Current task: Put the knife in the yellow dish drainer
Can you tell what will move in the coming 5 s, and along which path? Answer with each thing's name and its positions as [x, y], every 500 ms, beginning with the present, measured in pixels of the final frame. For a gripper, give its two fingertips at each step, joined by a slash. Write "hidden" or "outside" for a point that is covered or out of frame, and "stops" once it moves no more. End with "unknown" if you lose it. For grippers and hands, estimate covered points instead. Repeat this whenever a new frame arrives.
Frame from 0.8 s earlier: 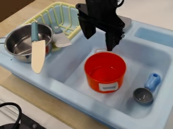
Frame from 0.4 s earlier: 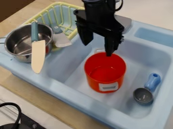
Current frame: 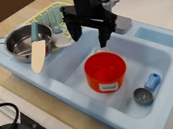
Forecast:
toy knife with teal handle and cream blade: [38, 49] [38, 49] [38, 49] [38, 49] [37, 50] [35, 50] [32, 49] [29, 40] [30, 25] [52, 18] [73, 16]
black robot gripper: [76, 41]/[103, 47] [49, 34]/[79, 34] [24, 34]/[55, 31] [11, 39]/[41, 34] [16, 47]/[41, 41] [20, 50]/[39, 44] [23, 48]/[35, 44] [21, 38]/[32, 34] [22, 24]/[32, 20] [42, 18]/[51, 14] [63, 16]/[70, 12]

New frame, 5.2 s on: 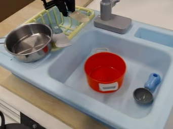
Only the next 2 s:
toy knife with teal handle and cream blade: [76, 15] [70, 23] [67, 29] [66, 29] [65, 30]
black robot gripper: [66, 16]/[72, 12] [62, 23]/[73, 18] [59, 29]/[77, 20] [59, 24]/[81, 14] [58, 21]/[81, 12]

